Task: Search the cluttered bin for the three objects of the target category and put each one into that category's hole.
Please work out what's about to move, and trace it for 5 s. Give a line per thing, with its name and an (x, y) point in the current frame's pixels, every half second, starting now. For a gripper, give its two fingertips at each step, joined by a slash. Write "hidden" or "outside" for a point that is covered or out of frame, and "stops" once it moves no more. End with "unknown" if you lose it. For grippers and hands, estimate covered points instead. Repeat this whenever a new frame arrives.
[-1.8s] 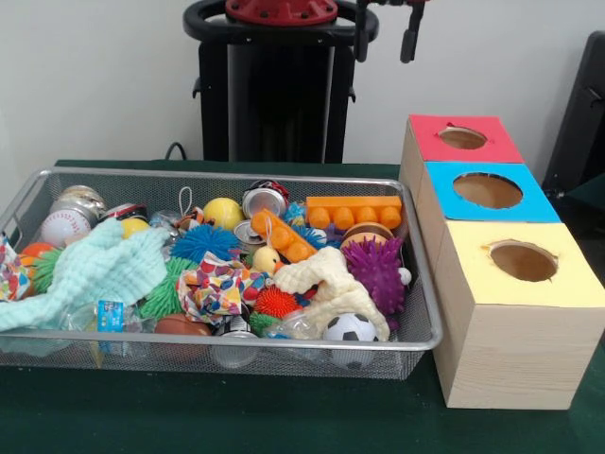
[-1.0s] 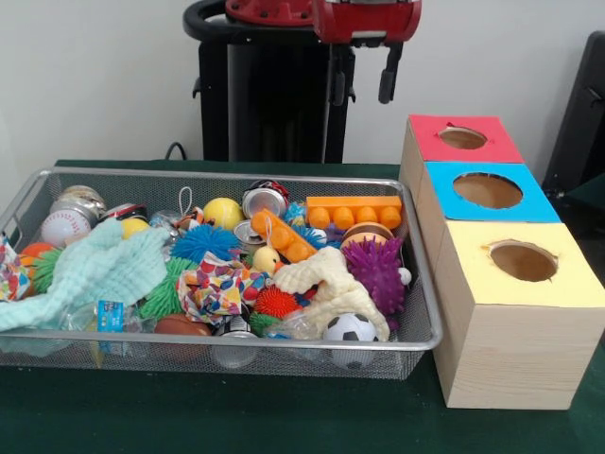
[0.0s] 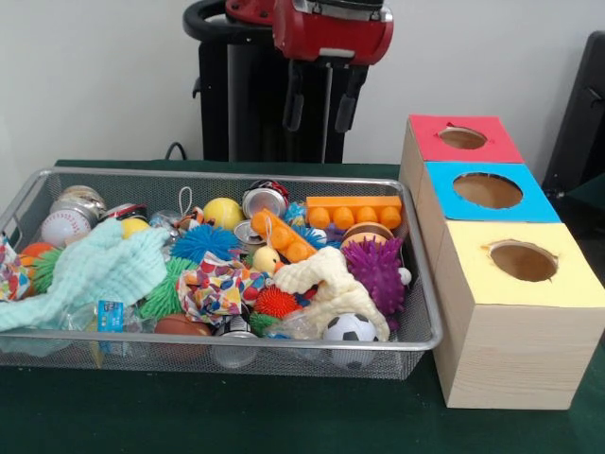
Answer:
gripper: (331, 129)/(294, 129) (327, 131)/(288, 129) (307, 130)/(266, 124) (301, 151)/(257, 145) (300, 190)/(255, 187) (287, 233)/(243, 233) (268, 245)/(226, 245) (261, 240)/(220, 240) (262, 233)/(221, 234) (272, 235)/(232, 236) (232, 236)/(191, 236)

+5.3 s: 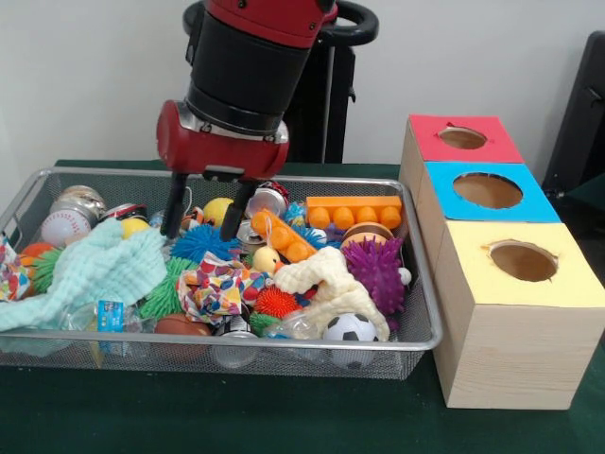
gripper: (213, 238)/(171, 238) (217, 258)/(177, 260) (234, 272)/(196, 276) (227, 279)/(190, 283) (217, 301)/(180, 305) (216, 308)/(181, 313) (217, 291)/(183, 296) (218, 289)/(184, 294) (209, 296)/(176, 302) (205, 301)/(171, 306) (190, 307)/(190, 307)

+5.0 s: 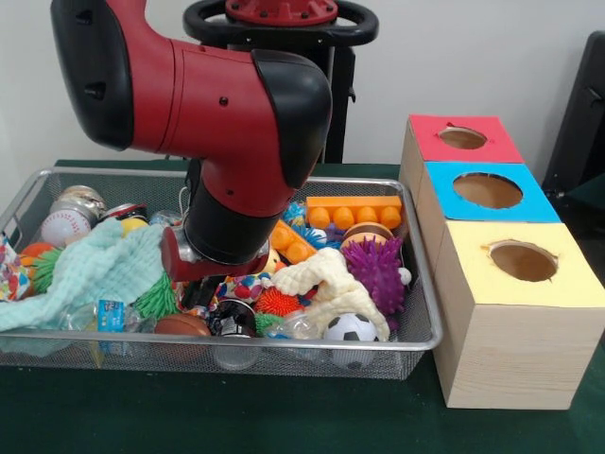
crumpled polka-dot paper: (219, 293) (217, 290) (208, 280) (210, 257) (234, 224) (258, 196) (292, 176) (341, 186) (387, 182) (421, 164) (455, 158)
gripper: (190, 307)/(190, 307) (189, 309)/(189, 309) (185, 288)/(185, 288) (190, 265)/(190, 265) (223, 221)/(223, 221) (243, 193)/(243, 193) (274, 175)/(274, 175) (321, 182)/(321, 182) (384, 169)/(384, 169) (422, 146)/(422, 146) (456, 136)/(456, 136)

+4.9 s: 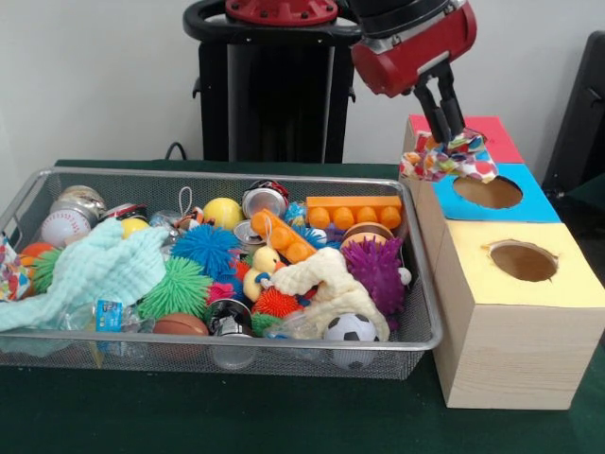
crumpled polka-dot paper: (447, 158) (486, 160) (532, 163) (532, 167) (514, 176) (505, 183) (505, 191) (510, 198) (512, 201) (536, 209) (542, 212)
gripper: (448, 138)/(448, 138) (495, 135)/(495, 135) (546, 133)/(546, 133) (544, 137)/(544, 137) (527, 147)/(527, 147) (521, 151)/(521, 151) (520, 154)/(520, 154) (522, 166)/(522, 166) (530, 176)/(530, 176) (551, 176)/(551, 176) (556, 175)/(556, 175)

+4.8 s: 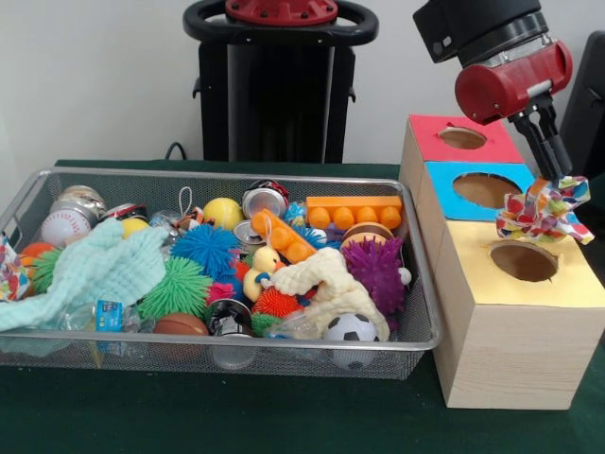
crumpled polka-dot paper: (544, 212) (539, 213) (530, 217) (527, 217) (523, 218) (522, 214) (521, 217) (518, 225) (521, 230) (520, 236) (523, 249)
gripper: (557, 175)/(557, 175) (552, 177)/(552, 177) (542, 181)/(542, 181) (531, 185)/(531, 185) (532, 180)/(532, 180) (538, 172)/(538, 172) (538, 174)/(538, 174) (539, 185)/(539, 185) (537, 201)/(537, 201) (528, 211)/(528, 211) (531, 224)/(531, 224)

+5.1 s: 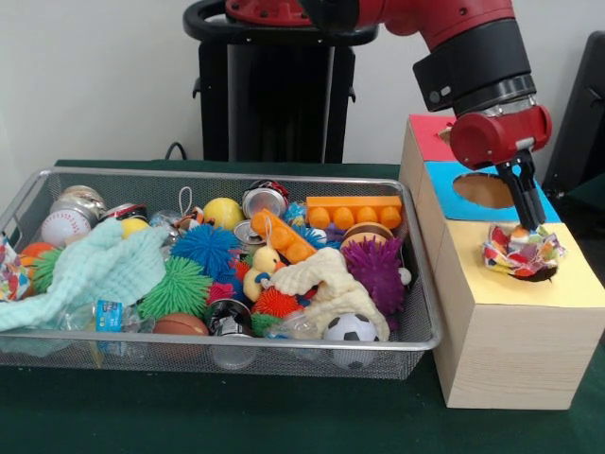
crumpled polka-dot paper: (523, 251) (524, 254) (522, 255) (521, 256) (518, 265) (486, 267) (432, 278) (437, 269) (448, 252) (461, 238) (344, 403)
gripper: (534, 227)/(534, 227) (527, 238)/(527, 238) (502, 249)/(502, 249) (492, 269)/(492, 269) (486, 279)/(486, 279) (439, 283)/(439, 283) (395, 280)/(395, 280) (421, 263)/(421, 263) (463, 225)/(463, 225) (498, 214)/(498, 214) (526, 212)/(526, 212)

